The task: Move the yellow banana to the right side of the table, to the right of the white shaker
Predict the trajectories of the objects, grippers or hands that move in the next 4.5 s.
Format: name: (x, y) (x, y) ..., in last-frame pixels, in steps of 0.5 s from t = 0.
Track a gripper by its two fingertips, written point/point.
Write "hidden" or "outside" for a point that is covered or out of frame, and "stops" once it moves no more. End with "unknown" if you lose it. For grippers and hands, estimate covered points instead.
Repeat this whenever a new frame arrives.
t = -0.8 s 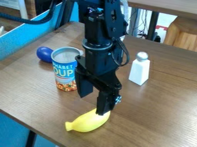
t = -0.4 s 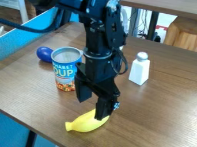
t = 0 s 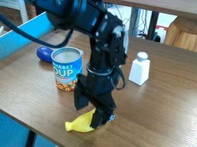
yellow banana: (89, 121) (92, 123) (109, 117) (152, 102) (196, 106) (190, 112) (187, 115) stops
black robot gripper: (82, 109)/(96, 127) (90, 116)/(103, 131) (112, 113)/(125, 126) (154, 99)/(168, 113) (196, 104)/(196, 117) (190, 109)/(196, 121) (184, 107)/(196, 120) (169, 92)/(187, 107) (111, 64)/(137, 80) (47, 33)/(67, 45)

